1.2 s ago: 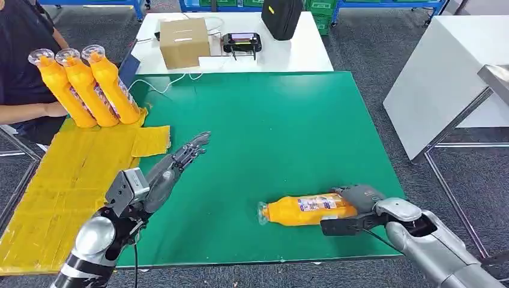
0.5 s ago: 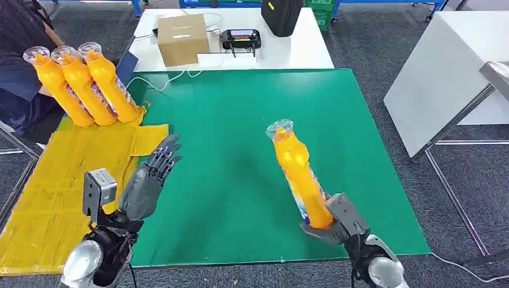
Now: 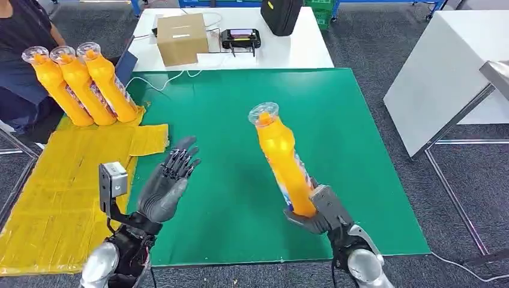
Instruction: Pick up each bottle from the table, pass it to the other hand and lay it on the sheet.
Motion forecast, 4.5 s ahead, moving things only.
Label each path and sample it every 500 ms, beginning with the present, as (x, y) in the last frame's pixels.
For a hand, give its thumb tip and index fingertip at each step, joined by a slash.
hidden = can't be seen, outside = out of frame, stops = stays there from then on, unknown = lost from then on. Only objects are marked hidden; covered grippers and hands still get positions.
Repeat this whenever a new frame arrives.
orange juice bottle: (285, 162) (242, 154) (222, 135) (215, 132) (213, 140) (211, 149) (199, 154) (151, 151) (135, 179) (131, 180)
left robot hand: (199, 162)/(194, 138) (209, 179)/(196, 134) (215, 172)/(196, 125) (221, 168)/(198, 124) (227, 170)/(202, 128) (234, 173)/(205, 133) (215, 175)/(210, 129) (171, 170)/(176, 131) (155, 191)/(159, 164) (151, 189)/(156, 162)
right robot hand: (285, 212)/(303, 177) (256, 203)/(269, 159) (232, 186)/(247, 142) (222, 180)/(238, 137) (221, 183)/(236, 142) (219, 186)/(235, 147) (250, 206)/(262, 159) (297, 205)/(312, 151) (344, 194)/(347, 131) (344, 195)/(346, 132)

